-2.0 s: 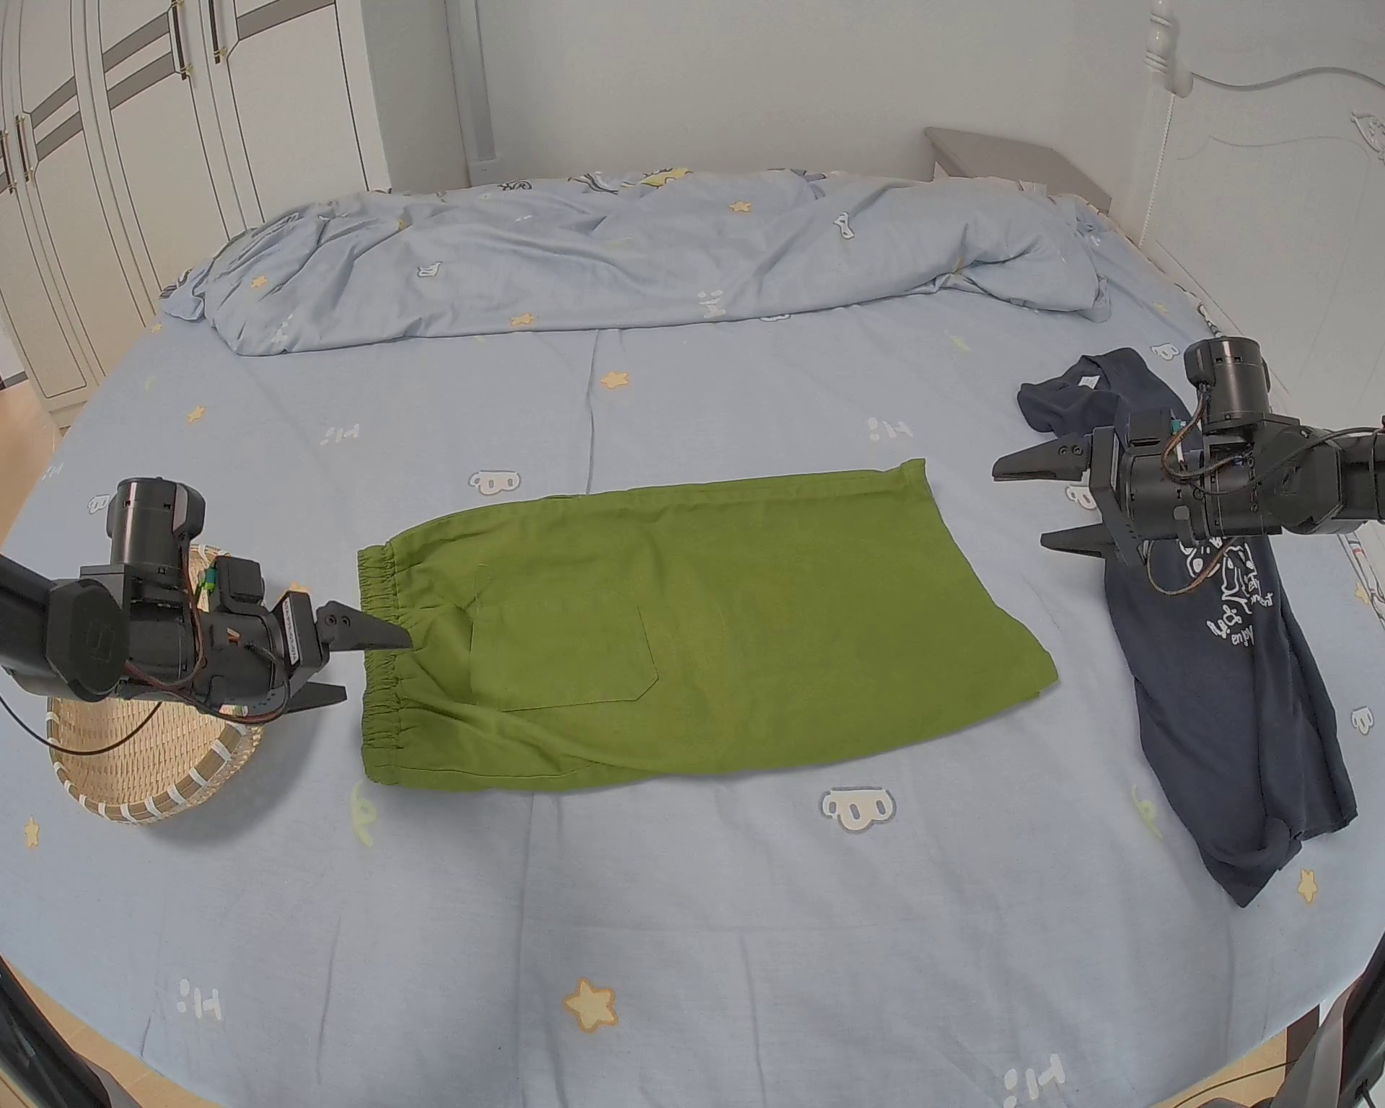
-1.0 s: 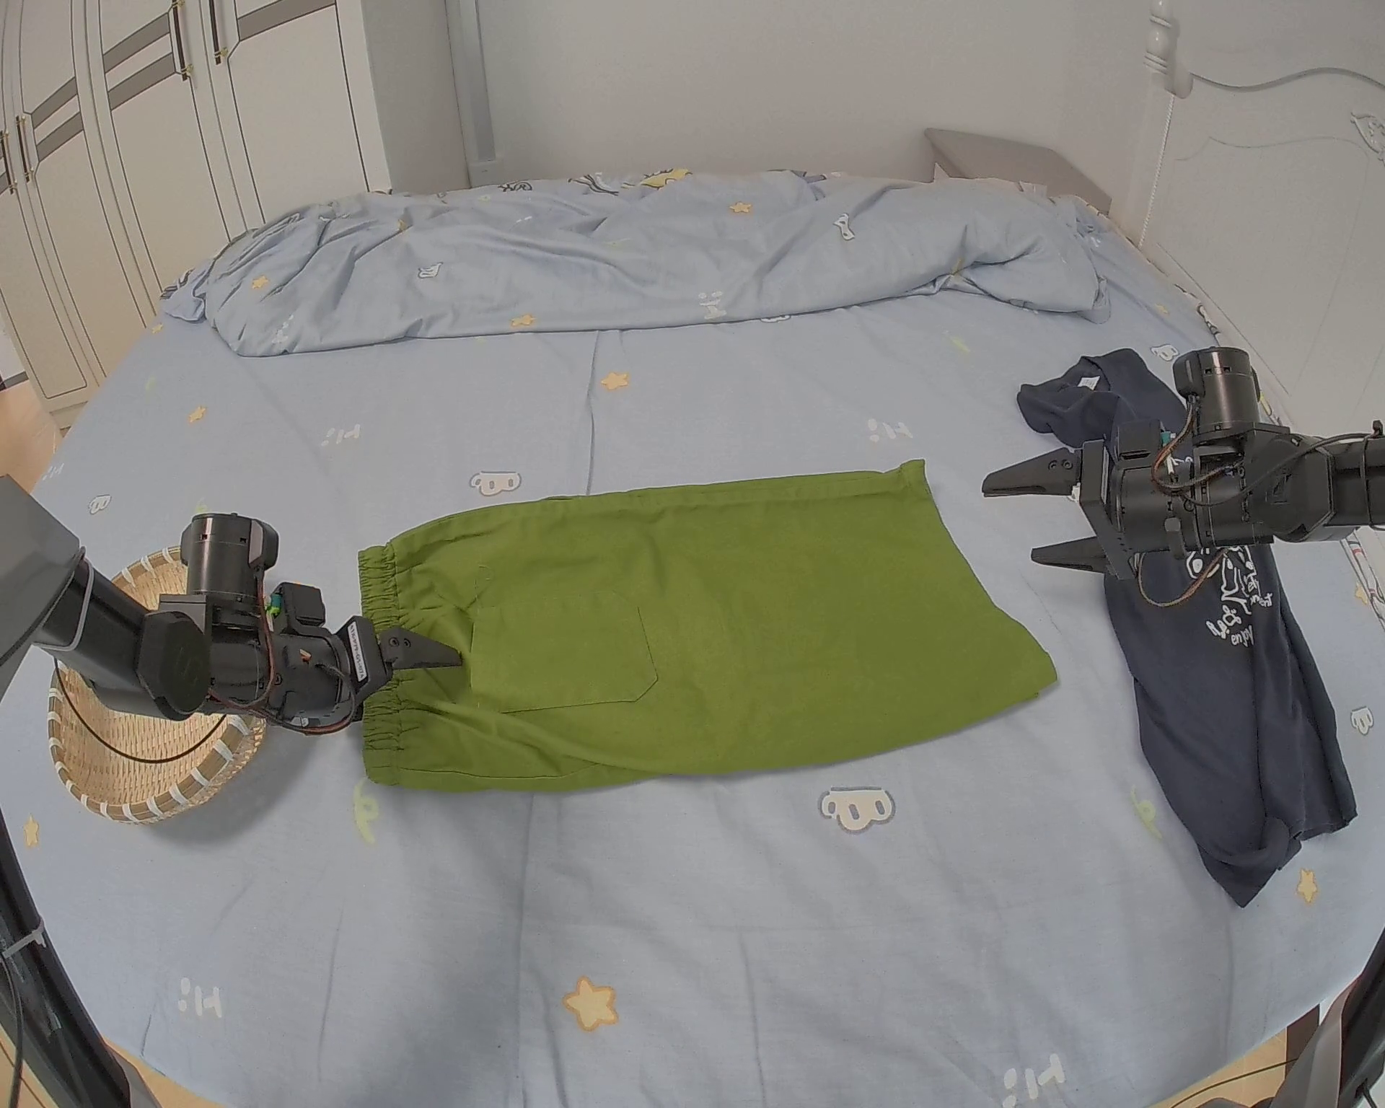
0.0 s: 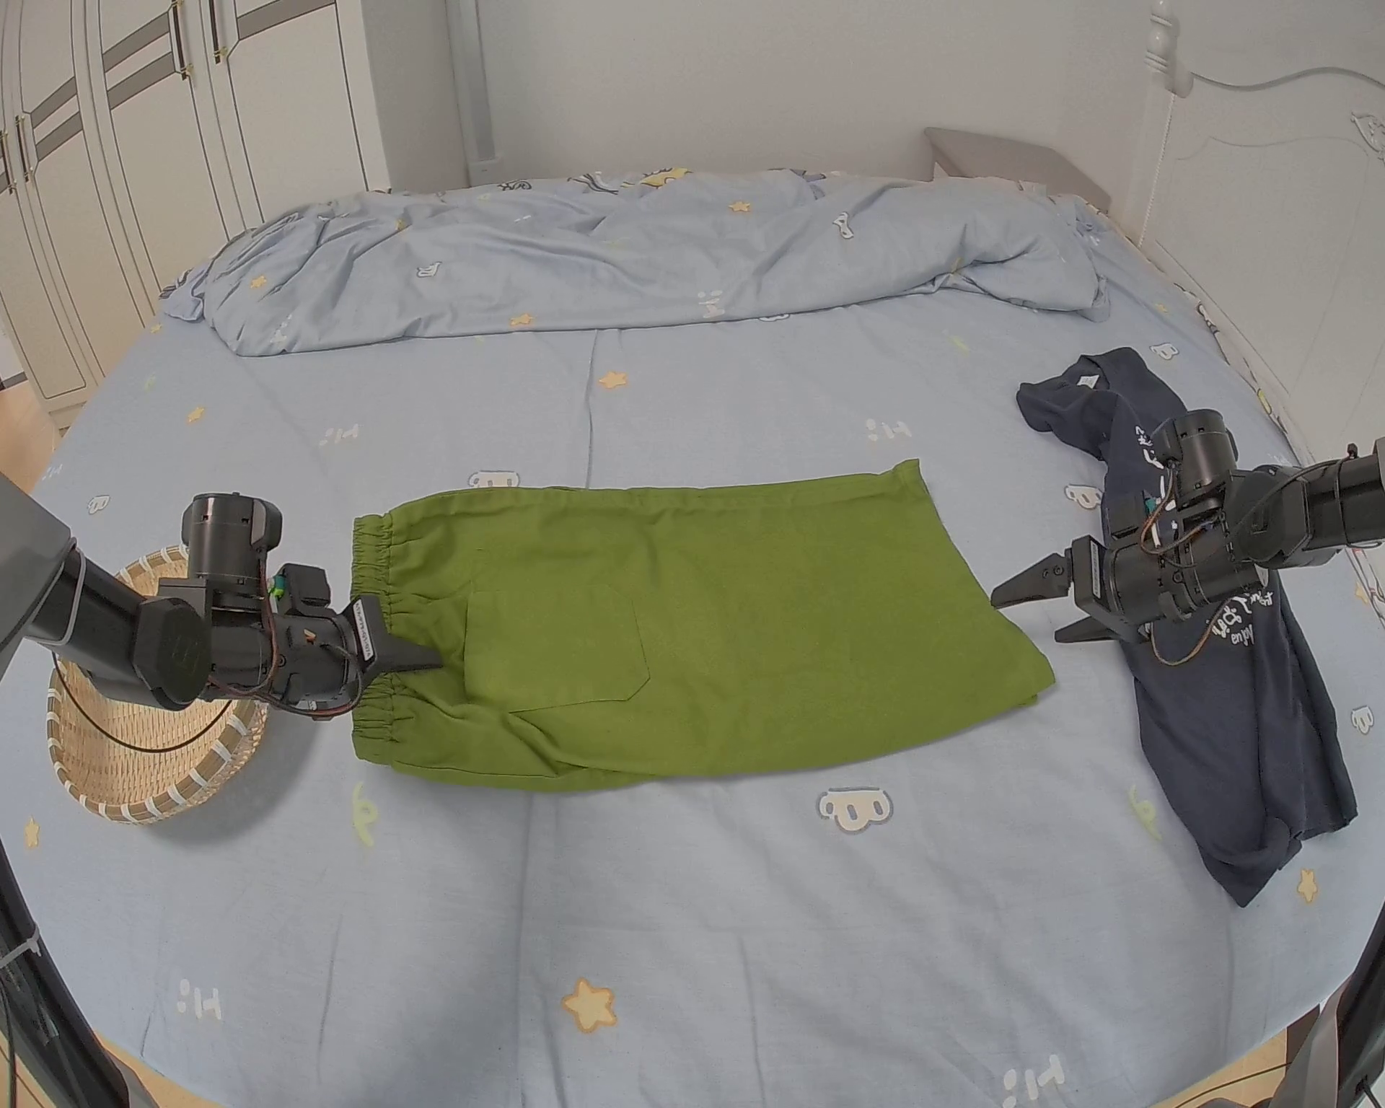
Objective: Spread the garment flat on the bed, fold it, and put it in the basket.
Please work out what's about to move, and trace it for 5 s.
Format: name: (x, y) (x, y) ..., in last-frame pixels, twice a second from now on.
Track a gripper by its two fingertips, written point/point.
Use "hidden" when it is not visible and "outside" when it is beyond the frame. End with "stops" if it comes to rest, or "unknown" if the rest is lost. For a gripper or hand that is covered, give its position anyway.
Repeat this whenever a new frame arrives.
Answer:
green shorts: (677, 625) (673, 621) (670, 619) (669, 617) (676, 646) (704, 787) (706, 867) (681, 886) (621, 884) (602, 864) (673, 857)
robot's left gripper: (427, 657)/(437, 649) (421, 642)/(430, 635) (414, 634)/(424, 626) (415, 633)/(424, 625) (408, 654)/(417, 647) (394, 805)/(404, 799) (387, 888)/(397, 885) (369, 875)/(379, 872) (260, 821)/(270, 816) (312, 760)/(326, 756) (521, 752)/(546, 752)
robot's right gripper: (997, 601)/(1059, 634) (980, 623)/(1036, 658) (959, 641)/(1016, 675) (980, 671)/(986, 674) (1014, 678)/(1020, 682) (1086, 839)/(1092, 842) (1097, 941)/(1109, 943) (1088, 851)/(1142, 872) (1113, 734)/(1162, 771) (1125, 729)/(1172, 765) (1140, 715)/(1189, 750)

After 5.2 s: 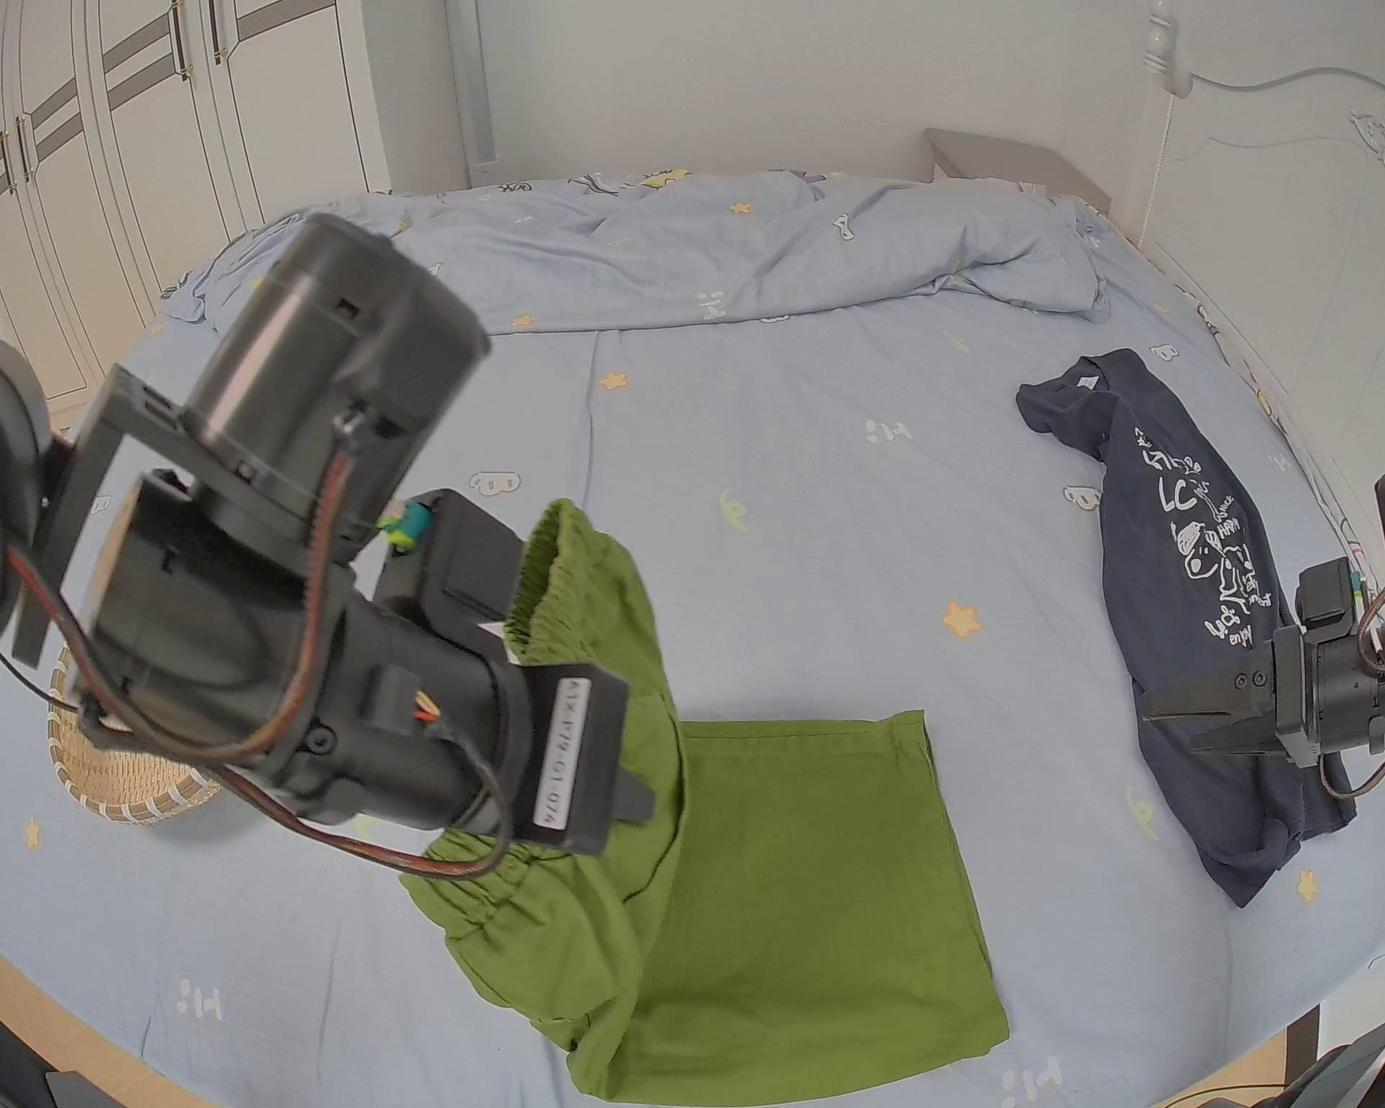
green shorts: (714, 859) (748, 865) (780, 876) (801, 901) (803, 902) (803, 902) (804, 902) (805, 902) (806, 898) (742, 885) (664, 863)
robot's left gripper: (624, 785)/(652, 788) (800, 820)/(830, 821) (881, 751)/(1061, 703) (834, 756)/(1007, 694) (614, 808)/(704, 758) (577, 892)/(650, 868) (638, 908)/(724, 896) (691, 935)/(786, 922) (721, 905)/(757, 896) (666, 893)/(675, 891) (551, 836)/(560, 833)
robot's right gripper: (1148, 707)/(1196, 741) (1152, 704)/(1200, 739) (1152, 707)/(1200, 740) (1156, 701)/(1203, 736) (1166, 687)/(1211, 723) (1188, 662)/(1230, 701) stops

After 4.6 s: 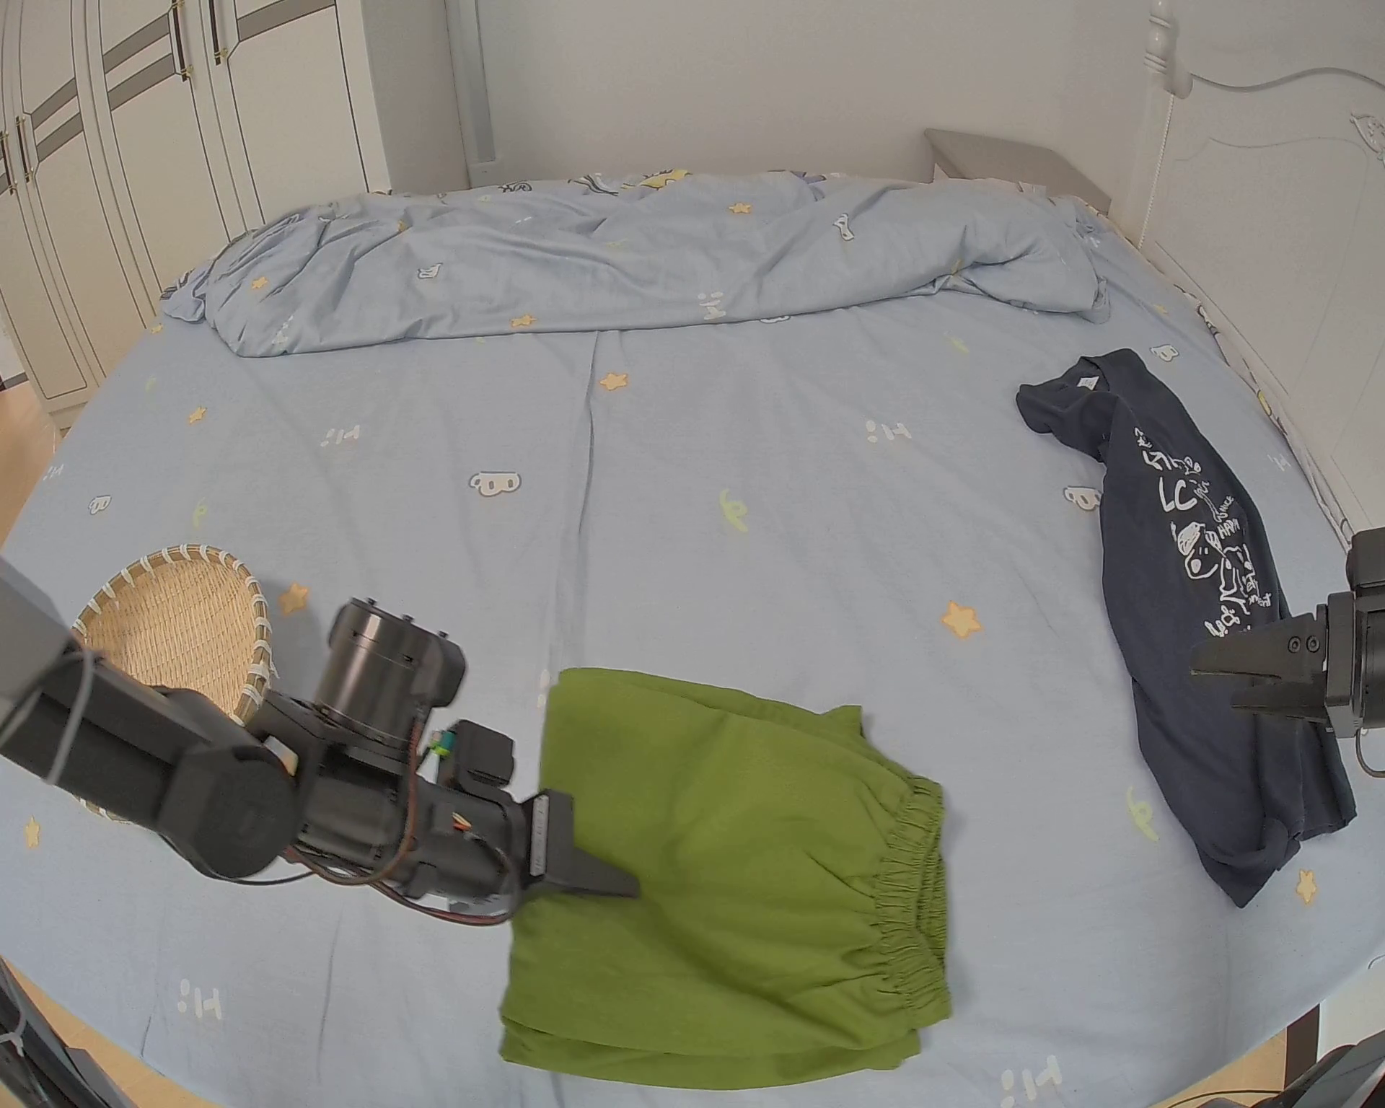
green shorts: (721, 881) (650, 859) (639, 864) (642, 876) (599, 844) (440, 704) (345, 631) (335, 652) (320, 690) stops
robot's left gripper: (629, 878)/(638, 875) (555, 836)/(564, 833) (566, 849)/(575, 846) (567, 864)/(576, 864) (531, 834)/(541, 839) (371, 646)/(381, 652) (242, 507)/(249, 509) (224, 562)/(230, 562) (225, 680)/(232, 679) (249, 719)/(262, 717) (205, 688)/(288, 682)
robot's right gripper: (1196, 661)/(1236, 698) (1196, 662)/(1236, 699) (1201, 658)/(1240, 694) (1203, 658)/(1241, 694) (1203, 658)/(1241, 694) (1217, 643)/(1253, 680) (1230, 629)/(1264, 667) (1245, 616)/(1275, 655) stops

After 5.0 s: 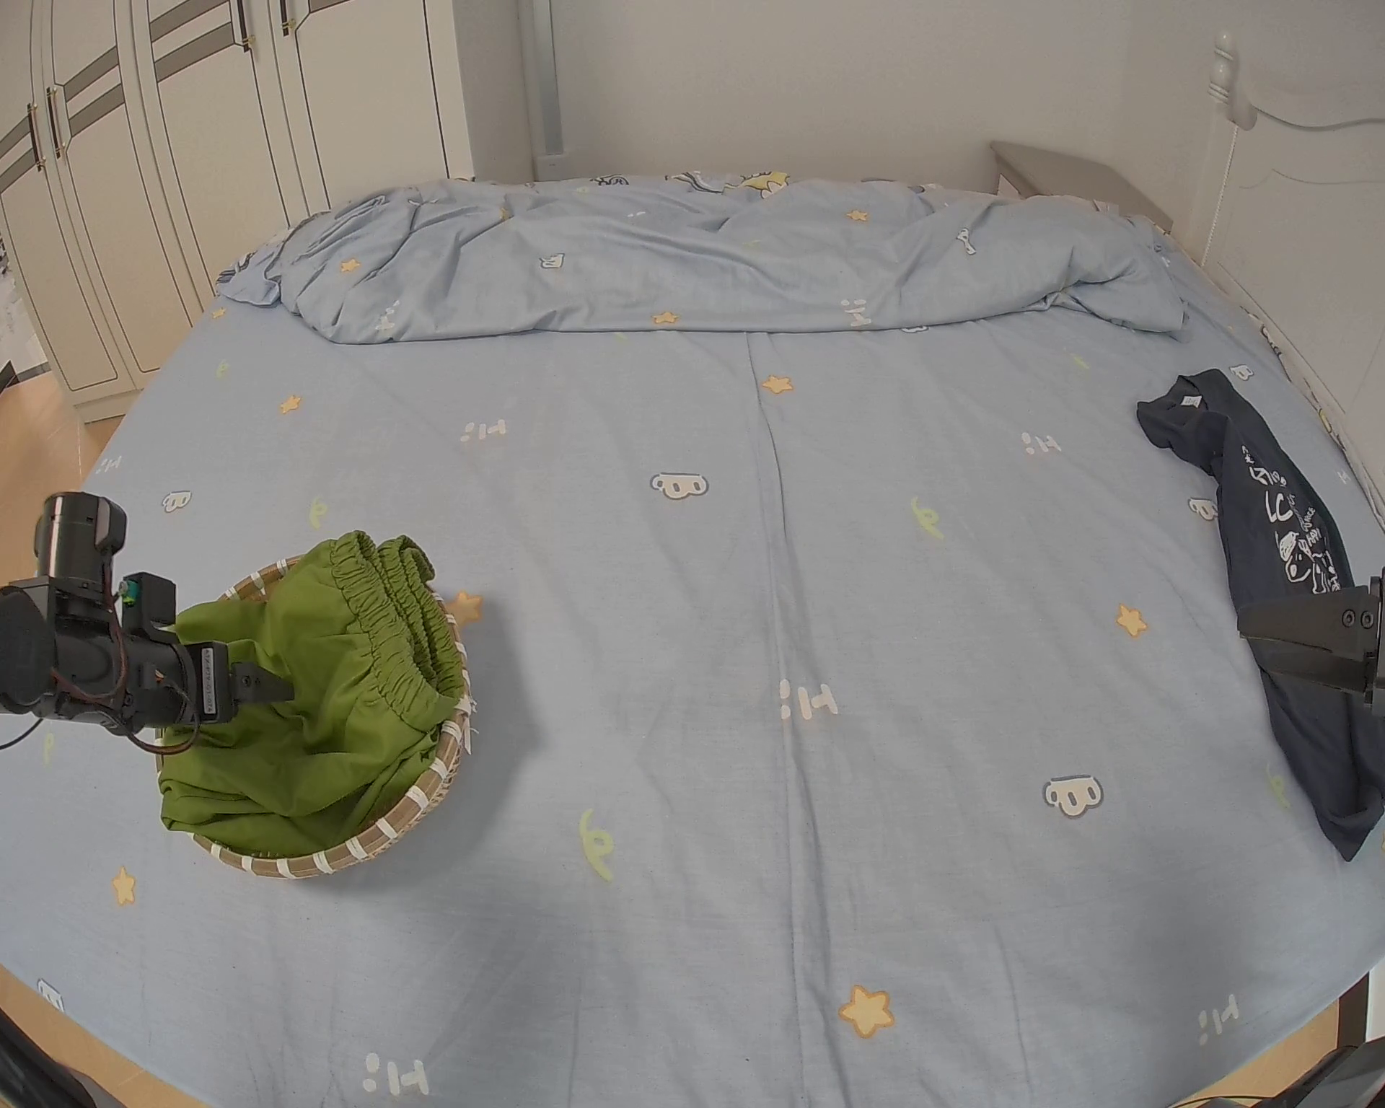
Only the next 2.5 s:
robot's left gripper: (205, 688)/(288, 682) (117, 610)/(204, 606) (48, 763)/(134, 816) (128, 981)/(226, 1069) (55, 931)/(147, 980) (65, 930)/(164, 985)
robot's right gripper: (1244, 622)/(1274, 660) (1255, 625)/(1285, 656) (1336, 866)/(1346, 809) (1291, 1002)/(1341, 936) (1302, 906)/(1371, 862) (1275, 937)/(1352, 889)

